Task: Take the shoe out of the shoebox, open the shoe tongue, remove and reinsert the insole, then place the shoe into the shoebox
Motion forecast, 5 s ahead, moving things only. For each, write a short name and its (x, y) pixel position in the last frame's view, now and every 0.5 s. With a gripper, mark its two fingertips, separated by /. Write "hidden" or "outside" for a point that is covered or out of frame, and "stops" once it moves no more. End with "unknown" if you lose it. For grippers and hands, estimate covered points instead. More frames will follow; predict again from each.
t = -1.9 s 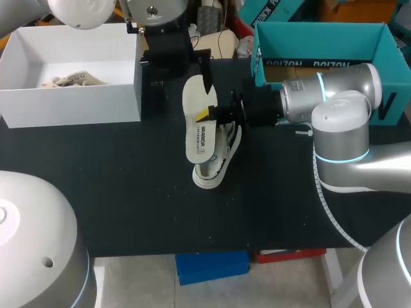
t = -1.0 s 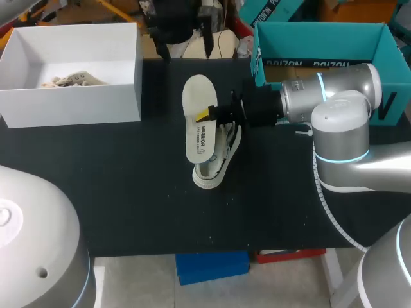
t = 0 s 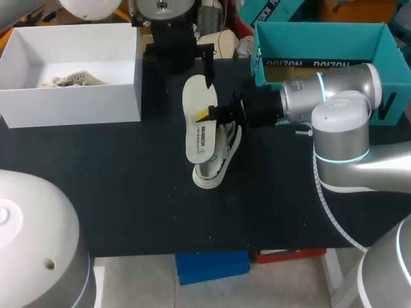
robot's left gripper: (208, 87)/(170, 92) (205, 111)/(167, 114) (202, 111)/(166, 117) (183, 102)/(157, 116) (175, 99)/(162, 119) (159, 116)/(157, 138) (159, 132)/(165, 151) (174, 134)/(181, 151) (190, 133)/(192, 140) (198, 130)/(199, 134) (199, 127)/(200, 131)

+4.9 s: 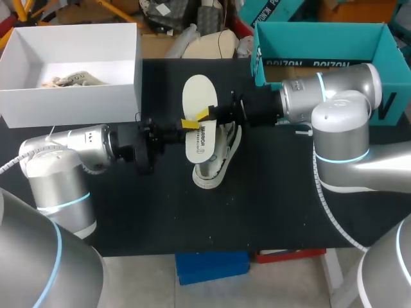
white insole: (200, 119) (200, 119) (195, 130) (189, 138) (186, 148) (186, 154) (187, 162) (193, 163) (199, 165) (202, 161) (201, 158)
robot's left gripper: (198, 127)/(200, 132) (200, 129)/(200, 130) (198, 139)/(198, 141) (185, 150)/(185, 151) (185, 155)/(185, 156) (185, 162)/(184, 163) (186, 168)/(185, 170) (189, 178)/(188, 179) (196, 172)/(195, 173) (203, 165)/(202, 166) (198, 160)/(196, 161)
robot's right gripper: (195, 120)/(196, 121) (195, 119)/(195, 121) (196, 111)/(204, 126) (211, 112)/(226, 130) (216, 117)/(232, 134) (239, 138)/(259, 154) (259, 153)/(280, 170) (264, 153)/(286, 170) stops

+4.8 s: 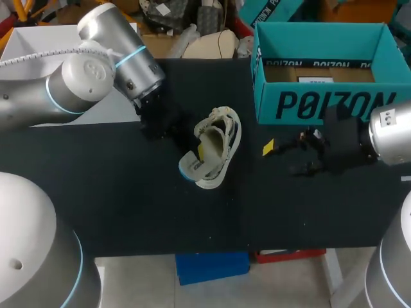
white insole: (203, 157) (199, 160) (196, 163) (196, 166) (202, 163) (204, 159) (206, 154) (209, 151) stops
robot's left gripper: (202, 160)/(200, 160) (194, 168)/(192, 169) (189, 165)/(188, 166) (192, 171)/(190, 172) (198, 169)/(197, 169) (203, 163)/(202, 164) (205, 155)/(204, 156) (209, 156)/(207, 157) (212, 153)/(204, 159) (203, 158)/(194, 165) (193, 166)/(192, 167)

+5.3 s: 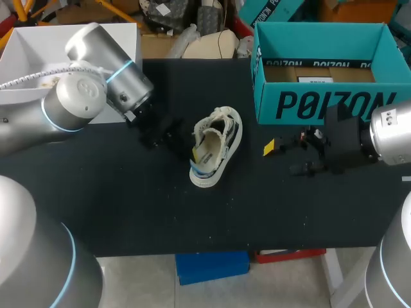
robot's left gripper: (196, 162)/(195, 163) (201, 159)/(200, 160) (201, 160)/(200, 161) (204, 168)/(202, 168) (211, 151)/(191, 157) (200, 154)/(199, 154) (199, 157)/(199, 157) (199, 166)/(199, 166) (203, 168)/(203, 168) (206, 166)/(206, 166) (199, 156)/(199, 156)

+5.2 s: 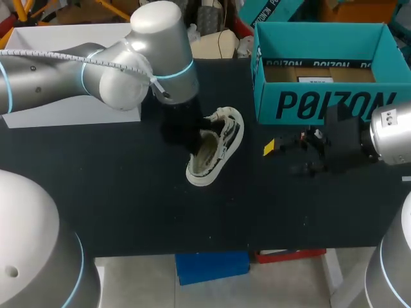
white insole: (213, 150) (213, 150) (213, 150) (213, 150) (213, 150) (213, 150) (213, 150) (213, 150) (213, 151) (213, 147) (204, 125)
cream canvas sneaker: (215, 146) (215, 146) (215, 146) (215, 146) (215, 146) (215, 146) (215, 146) (215, 146) (214, 146) (214, 142) (204, 120)
robot's left gripper: (197, 155)/(197, 155) (199, 144)/(192, 144) (200, 137)/(178, 135) (198, 135)/(182, 133) (202, 135)/(186, 133) (206, 139)/(193, 138) (204, 142)/(190, 140) (207, 146)/(195, 143) (205, 145)/(201, 144) (204, 144)/(203, 144) (206, 123)/(204, 123)

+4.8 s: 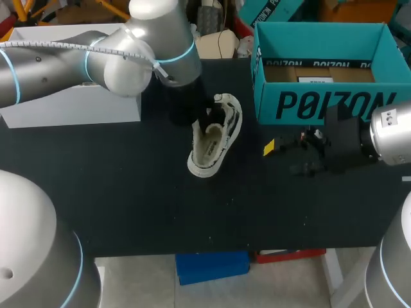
white insole: (214, 139) (189, 103) (164, 66) (124, 44) (104, 51) (103, 52) (90, 46) (76, 39) (80, 48) (83, 59) (83, 67)
cream canvas sneaker: (215, 135) (189, 98) (163, 61) (121, 40) (101, 47) (100, 48) (87, 42) (73, 36) (78, 45) (81, 56) (82, 64)
robot's left gripper: (205, 133)/(203, 133) (202, 104)/(200, 105) (171, 66)/(169, 67) (114, 48)/(113, 49) (94, 56)/(93, 58) (93, 57)/(93, 59) (80, 53)/(80, 54) (73, 46)/(73, 47) (79, 52)/(79, 53) (83, 63)/(83, 64) (85, 74)/(85, 75)

